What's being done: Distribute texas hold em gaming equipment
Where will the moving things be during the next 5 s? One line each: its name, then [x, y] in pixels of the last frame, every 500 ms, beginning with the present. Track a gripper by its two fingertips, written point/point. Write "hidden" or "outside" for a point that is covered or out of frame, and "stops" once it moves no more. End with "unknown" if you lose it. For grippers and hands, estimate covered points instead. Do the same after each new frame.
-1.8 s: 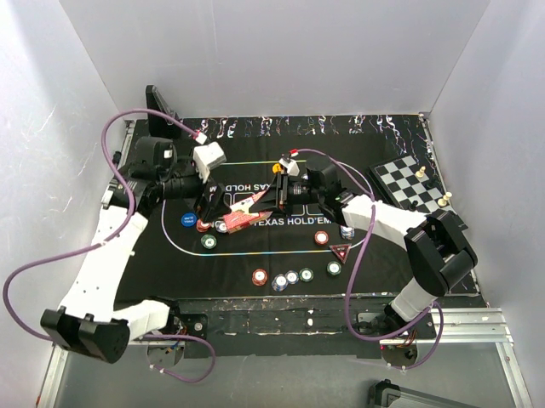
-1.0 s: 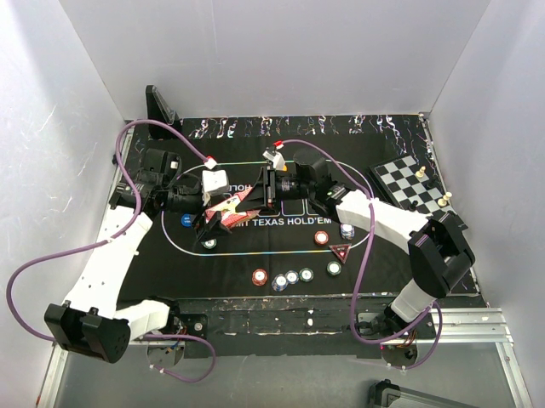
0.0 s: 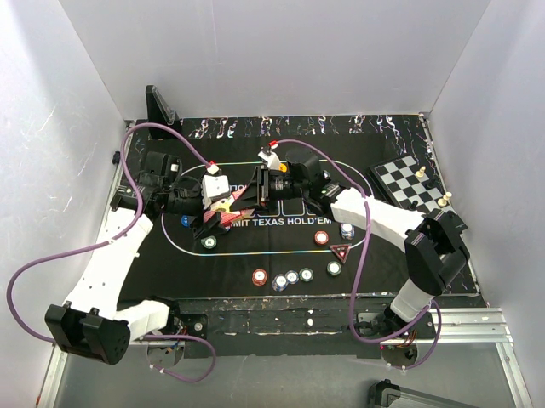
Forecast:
red card box with deck: [229, 210] [227, 211] [227, 212] [228, 213] [229, 214] [231, 219] [229, 223] [230, 224] [233, 222] [235, 221] [237, 222]
robot's left gripper: [224, 207]/[228, 231] [223, 207]/[227, 232] [221, 207]/[227, 236] [224, 206]/[229, 232] [225, 210]/[228, 231] [222, 217]/[226, 238] [222, 222]/[225, 242] [222, 221]/[225, 241] [222, 219]/[225, 239] [226, 221]/[230, 240] [226, 222]/[231, 241]
robot's right gripper: [231, 208]/[234, 211] [228, 211]/[231, 213] [230, 212]/[233, 214] [230, 212]/[233, 214] [230, 211]/[234, 214] [237, 205]/[249, 212] [234, 214]/[246, 221] [234, 219]/[244, 225] [240, 215]/[247, 220] [247, 215]/[253, 220] [254, 214]/[258, 217]

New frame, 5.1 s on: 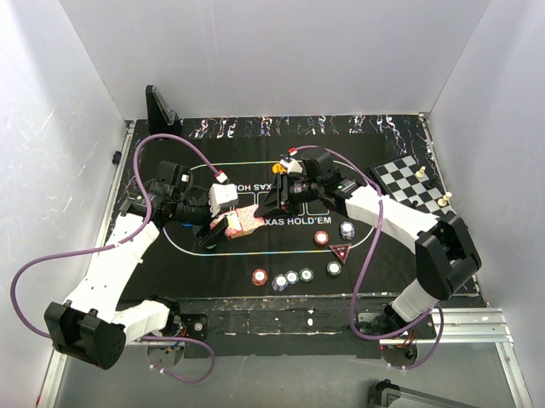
red-backed playing card: [247, 218] [250, 216] [251, 216] [254, 214] [260, 210] [265, 207] [273, 188] [281, 156] [229, 201] [207, 216] [224, 197]
robot's right gripper: [256, 213]/[259, 217] [261, 209]/[264, 211] [252, 210]/[263, 219] [252, 215]/[257, 219] [261, 207]/[265, 210] [268, 204]/[270, 205] [278, 195]/[278, 195] [285, 154]/[285, 154] [219, 202]/[219, 202] [202, 205]/[202, 205] [227, 183]/[227, 183]

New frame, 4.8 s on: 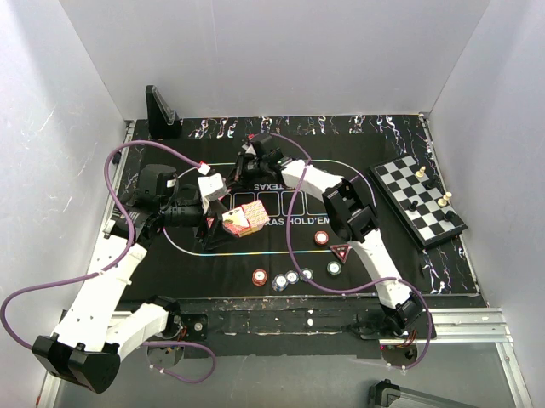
red-backed playing card: [221, 198] [229, 194] [238, 183] [235, 179] [218, 198] [187, 236] stops
robot's right gripper: [221, 189]/[221, 189] [232, 191]/[232, 191] [241, 182]/[241, 182] [239, 172]/[239, 172] [215, 196]/[215, 196] [189, 224]/[192, 224] [183, 215]/[196, 218] [243, 150]/[257, 160] [271, 185]/[280, 196] [250, 213]/[259, 221] [251, 215]/[256, 219]

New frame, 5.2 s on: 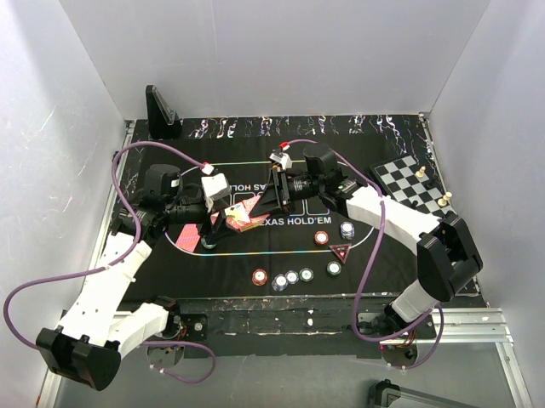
red card box with deck: [240, 215] [240, 218] [238, 215] [235, 212] [235, 211] [237, 212] [238, 213] [240, 211] [241, 206] [236, 202] [231, 201]
playing card with black pips: [252, 210] [256, 213] [266, 211] [270, 216] [266, 219] [263, 221] [259, 223] [259, 220] [263, 217] [272, 234] [277, 240]
red-backed playing card: hidden hidden hidden [252, 203] [251, 203] [249, 204] [246, 207] [246, 206] [248, 201] [242, 198] [237, 197]
robot's left gripper: [234, 215]/[240, 233] [234, 215]/[240, 233] [235, 212]/[241, 230] [236, 207]/[242, 226] [235, 208]/[242, 227] [237, 210]/[243, 230] [243, 214]/[247, 234] [240, 214]/[246, 233] [241, 209]/[249, 224] [233, 207]/[243, 221] [226, 205]/[237, 218]
robot's right gripper: [251, 214]/[255, 218] [259, 211]/[261, 212] [257, 205]/[263, 215] [251, 209]/[252, 213] [250, 209]/[251, 212] [247, 210]/[249, 214] [243, 212]/[244, 216] [242, 213]/[243, 216] [247, 205]/[248, 209] [254, 202]/[256, 210] [262, 210]/[266, 217]

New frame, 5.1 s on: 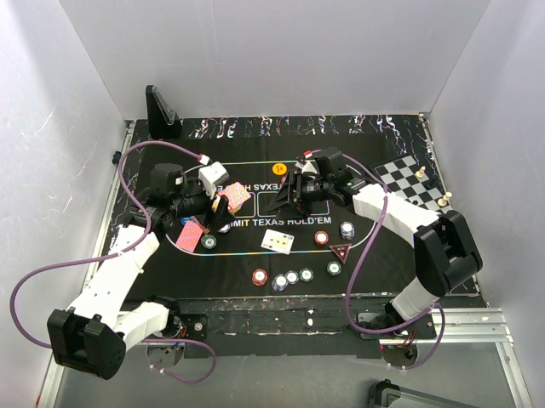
red card box with deck: [230, 201] [228, 202] [227, 204] [224, 205] [223, 205] [223, 205] [220, 206] [220, 206] [220, 207] [221, 216] [224, 218]
playing card with black pips: [278, 241] [278, 241] [275, 243] [263, 251] [243, 259] [239, 259] [239, 261] [235, 269] stops
red-backed playing card: [235, 196] [234, 198] [232, 200] [230, 201] [227, 201] [227, 202] [225, 203] [224, 202] [224, 204] [226, 213] [230, 215]
robot's left gripper: [224, 205]/[235, 218] [223, 210]/[234, 224] [223, 208]/[233, 222] [220, 211]/[230, 226] [218, 211]/[228, 226] [217, 211]/[228, 226] [215, 213]/[227, 227] [215, 212]/[227, 226] [215, 213]/[226, 227] [216, 224]/[224, 242] [220, 218]/[226, 236]
robot's right gripper: [267, 210]/[276, 219] [280, 239]/[297, 244] [278, 232]/[295, 234] [254, 247]/[270, 247] [238, 258]/[251, 256] [240, 242]/[253, 238] [231, 242]/[241, 238] [240, 266]/[248, 262] [253, 234]/[266, 231] [264, 189]/[275, 193] [233, 211]/[243, 215]

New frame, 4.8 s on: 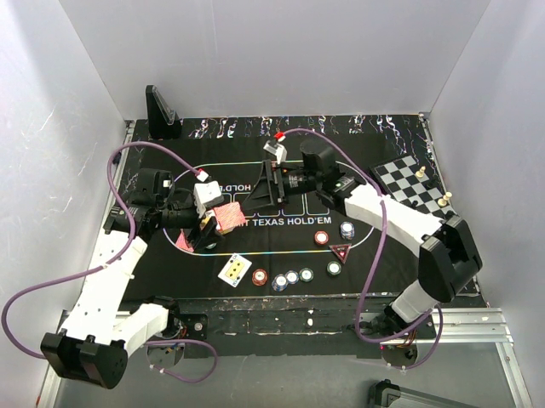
red-backed playing card: [229, 216] [232, 213] [238, 209] [247, 205] [261, 196] [279, 149] [286, 158] [289, 160] [289, 161] [289, 161] hidden
robot's right gripper: [242, 207]/[250, 210] [224, 214]/[235, 218] [233, 210]/[240, 214] [244, 205]/[247, 207] [260, 196]/[260, 196] [277, 148]/[277, 148] [289, 156]/[291, 157] [295, 153]/[310, 163] [280, 131]/[296, 142] [235, 212]/[248, 216] [225, 221]/[237, 225]

